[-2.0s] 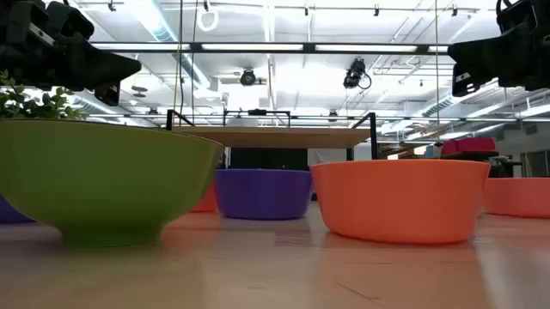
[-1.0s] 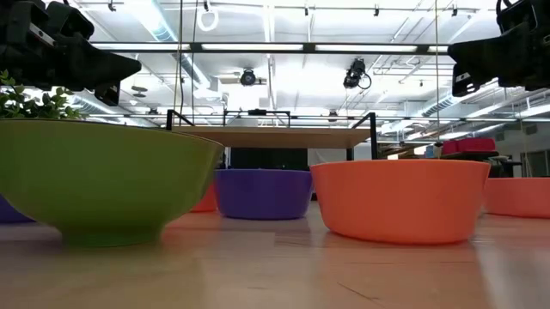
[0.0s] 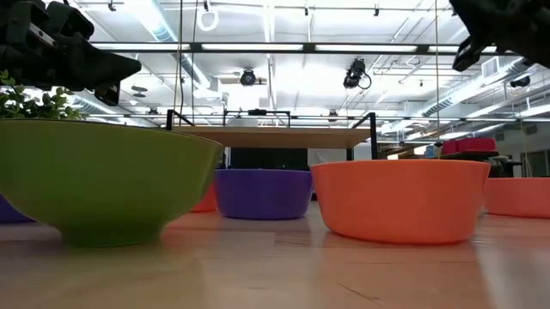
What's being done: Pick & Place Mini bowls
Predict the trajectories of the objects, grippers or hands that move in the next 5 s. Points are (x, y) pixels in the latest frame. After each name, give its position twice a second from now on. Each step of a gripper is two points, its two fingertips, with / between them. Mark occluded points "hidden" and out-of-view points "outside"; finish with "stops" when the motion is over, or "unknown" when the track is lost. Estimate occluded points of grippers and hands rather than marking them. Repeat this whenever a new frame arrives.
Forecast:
purple mini bowl: hidden hidden hidden hidden hidden (305, 44) (314, 83) (325, 117) (328, 123) stops
robot's right gripper: outside (386, 60)/(384, 63) (465, 121)/(432, 132) (463, 183)/(437, 180) (451, 192)/(449, 192) (364, 69)/(363, 69) (320, 80)/(320, 80) (331, 120)/(331, 120) (333, 121)/(333, 121) (333, 100)/(333, 99) (329, 34)/(321, 44)

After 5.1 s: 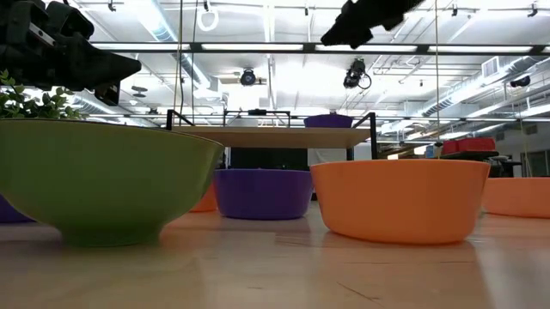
green footed bowl: (105, 179) (105, 179) (105, 179) (105, 179) (105, 179) (105, 179) (97, 181) (116, 149) (201, 50) (261, 81) (269, 103)
robot's left gripper: (140, 68)/(139, 66) (142, 65)/(141, 65) outside outside (256, 13)/outside (106, 70)/(22, 2) (38, 168)/outside (72, 140)/(68, 139) (226, 6)/(226, 5) (266, 77)/(266, 77) (277, 99)/(277, 99)
robot's right gripper: (333, 34)/(323, 44) (340, 37)/(329, 43) (340, 44)/(330, 48) (348, 82)/(337, 83) (352, 93)/(341, 94) (351, 93)/(340, 93) (351, 93)/(340, 94) (352, 94)/(341, 95) (367, 108)/(353, 110) (373, 117)/(358, 118) (373, 118)/(357, 117)

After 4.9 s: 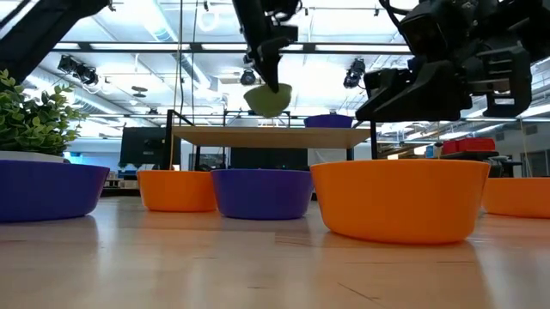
green footed bowl: (268, 100) (272, 114) (273, 117) stops
robot's left gripper: (277, 93)/(277, 93) (281, 109)/(281, 109) (281, 116)/(281, 117) (280, 115)/(282, 117) (254, 88)/(258, 86) (261, 16)/(263, 12) outside (152, 113)/(152, 112) (187, 166)/(182, 172) (185, 170)/(182, 173) (183, 171)/(181, 174)
robot's right gripper: (373, 118)/(358, 117) (373, 118)/(357, 118) (372, 118)/(357, 118) (373, 119)/(357, 118) (375, 123)/(359, 122) (379, 129)/(363, 128) stops

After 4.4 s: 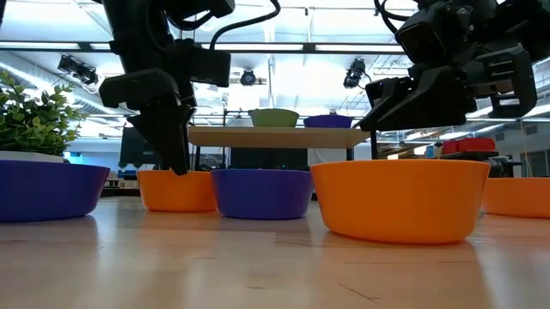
orange mini bowl: (180, 191) (180, 191) (180, 191) (180, 191) (203, 145) (226, 99) (225, 97) (219, 110) (223, 117) (223, 121) (222, 122)
robot's left gripper: (185, 170)/(182, 173) (184, 171)/(182, 173) (174, 174)/(171, 176) (174, 180)/(172, 182) (176, 158)/(176, 158) (243, 49)/(243, 49) (228, 96)/(228, 96) (227, 102)/(227, 102) (233, 108)/(234, 108) (231, 117)/(232, 118) (240, 104)/(245, 105)

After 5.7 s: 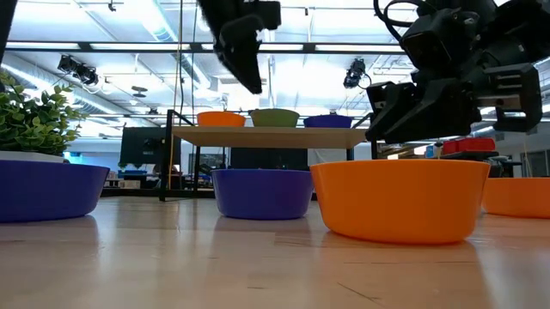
purple mini bowl: (262, 194) (262, 194) (262, 194) (275, 152) (295, 88) (316, 42) (331, 94) (331, 111) (330, 113) (330, 116) (329, 119)
robot's left gripper: (258, 95)/(261, 95) (225, 155)/(230, 156) (189, 190)/(195, 190) (196, 182)/(203, 182) (200, 179)/(207, 177) (251, 137)/(257, 132) stops
robot's right gripper: (385, 140)/(368, 138) (367, 122)/(351, 123) (315, 159)/(293, 153) (300, 183)/(288, 179) (332, 142)/(332, 142) (325, 31)/(325, 31) (334, 96)/(333, 96) (333, 103)/(333, 103) (332, 103)/(331, 103) (327, 94)/(326, 94) (350, 66)/(345, 68)

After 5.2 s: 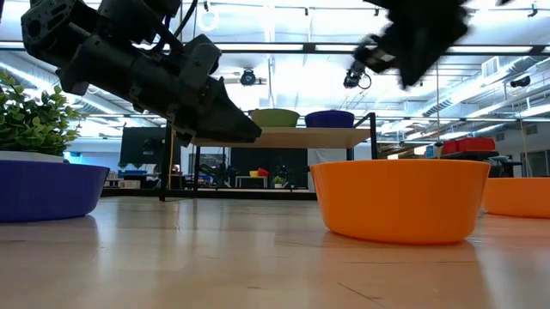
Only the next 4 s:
robot's right gripper: (418, 85)/(410, 89) outside outside outside outside outside outside outside outside

